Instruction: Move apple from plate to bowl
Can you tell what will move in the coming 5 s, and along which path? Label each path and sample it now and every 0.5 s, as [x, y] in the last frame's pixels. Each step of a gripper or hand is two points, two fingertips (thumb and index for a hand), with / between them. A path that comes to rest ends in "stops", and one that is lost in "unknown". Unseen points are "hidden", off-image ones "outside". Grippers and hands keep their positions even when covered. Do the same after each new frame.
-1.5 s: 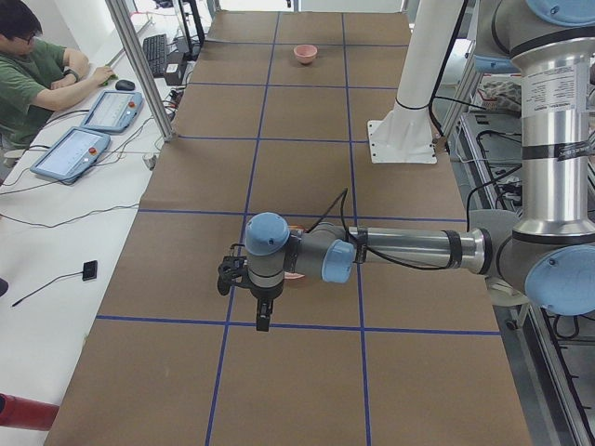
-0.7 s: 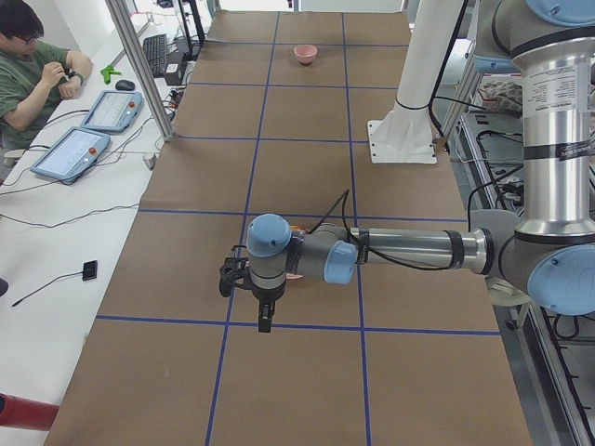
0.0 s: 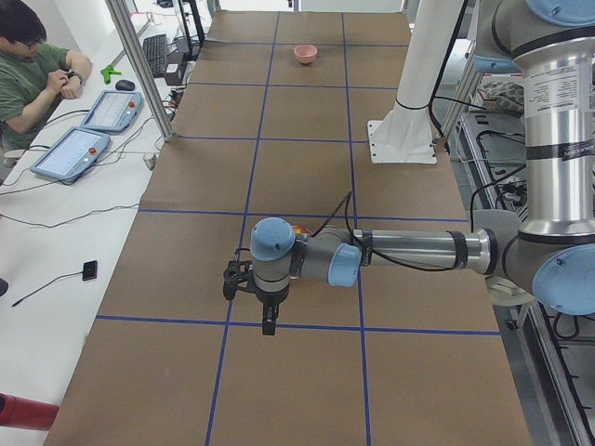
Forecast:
small pink bowl: [305, 54] [305, 54] [305, 54] [305, 54] [305, 54] [305, 54] [306, 50] [307, 46] [294, 43] [282, 40] [274, 42]
robot's left gripper: [270, 330]/[274, 297] [273, 332]/[277, 299] [274, 330]/[278, 298] [274, 328]/[278, 296] [274, 326]/[278, 294] [274, 326]/[278, 293] [274, 325]/[278, 292] [268, 314]/[273, 283] [265, 273]/[267, 245] [283, 244]/[282, 221] [290, 238]/[289, 216]
robot's right gripper: [294, 10]/[296, 3] [290, 9]/[292, 2] [289, 21]/[288, 14] [302, 37]/[298, 32] [310, 46]/[305, 41] [313, 51]/[309, 46] [312, 52]/[311, 51] [308, 46]/[308, 46] [293, 36]/[293, 35] [284, 38]/[284, 38] [276, 46]/[277, 46]

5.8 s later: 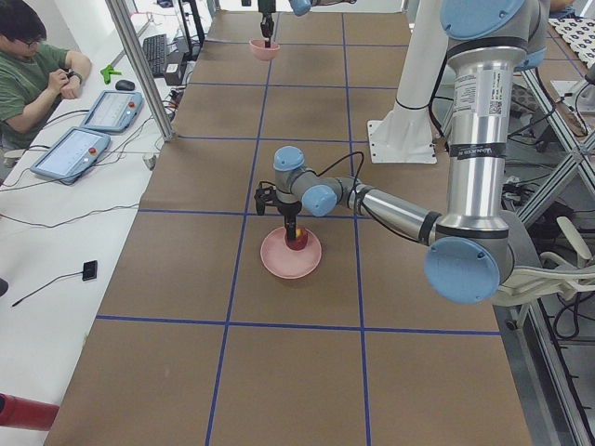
red and yellow apple: [297, 238] [297, 238] [297, 237] [297, 235] [294, 220] [291, 204] [289, 194] [289, 192] [288, 185] [284, 170] [280, 154]
small pink bowl: [264, 49] [265, 57] [266, 65] [267, 73] [266, 90] [265, 108] [265, 121] [267, 125] [269, 128] stops
robot's left gripper: [290, 241]/[289, 220] [291, 245]/[290, 224] [295, 248]/[293, 227] [296, 245]/[295, 228] [297, 223]/[296, 206] [289, 205]/[288, 189] [288, 203]/[287, 187] [288, 202]/[287, 186] [287, 199]/[286, 182] [286, 196]/[285, 180] [277, 171]/[274, 155]
robot's right gripper: [270, 50]/[270, 50] [270, 57]/[270, 57] [272, 65]/[272, 65] [272, 72]/[272, 72] [274, 81]/[274, 81] [270, 108]/[270, 108] [269, 117]/[270, 117] [272, 121]/[272, 120] [273, 124]/[273, 123] [273, 126]/[273, 124] [262, 117]/[265, 108]

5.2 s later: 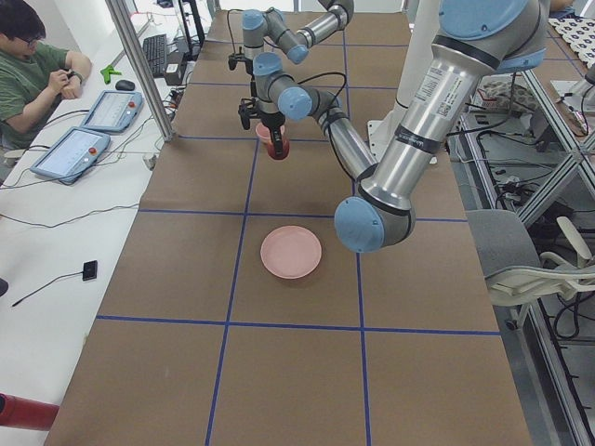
red and yellow apple: [278, 148] [276, 129] [274, 112] [273, 118] [272, 124] [271, 128] stops
hand on the left: [66, 74]/[71, 76] [66, 73]/[70, 75] [65, 72]/[70, 73] [67, 73]/[71, 76] [53, 67]/[55, 67] [18, 49]/[15, 46] outside outside outside outside [97, 69]/[105, 65]
hand on the right: [62, 90]/[66, 98] [62, 90]/[66, 98] [62, 90]/[66, 98] [62, 90]/[66, 98] [62, 90]/[66, 98] [61, 90]/[65, 98] [61, 90]/[65, 98] [61, 90]/[65, 98] [59, 87]/[63, 93] [57, 83]/[61, 89] [56, 80]/[59, 85]
robot's left gripper: [279, 156]/[275, 141] [284, 126]/[279, 113] [276, 119]/[271, 107] [274, 124]/[269, 113] [275, 131]/[270, 119] [274, 134]/[269, 123] [270, 134]/[265, 120] [260, 140]/[258, 123] [226, 169]/[228, 149] [194, 246]/[205, 220] [212, 315]/[222, 283]
robot's right gripper: [257, 105]/[260, 95] [256, 73]/[253, 63] [258, 60]/[256, 50] [259, 58]/[257, 46] [257, 46]/[257, 36] [258, 40]/[260, 31] [263, 37]/[264, 28] [274, 31]/[276, 22] [285, 26]/[286, 18] [292, 18]/[294, 10] [294, 14]/[297, 7]

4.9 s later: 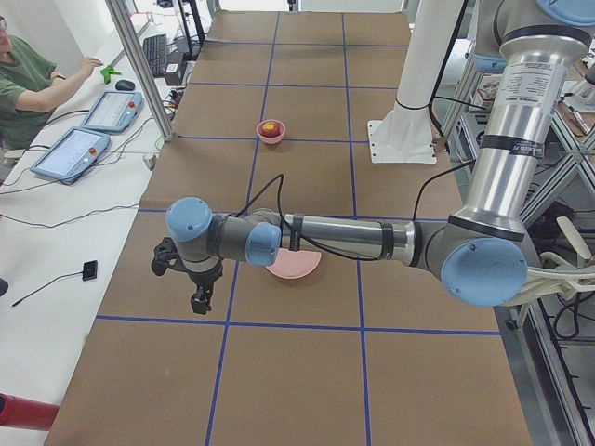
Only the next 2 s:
hand on the left: [95, 68]/[103, 63] [109, 76]/[118, 73] [108, 77]/[118, 74] [106, 77]/[115, 74] [103, 77]/[113, 73]
robot's left gripper: [208, 309]/[219, 277] [223, 332]/[231, 298] [241, 327]/[246, 293] [246, 322]/[250, 289] [246, 322]/[250, 288]

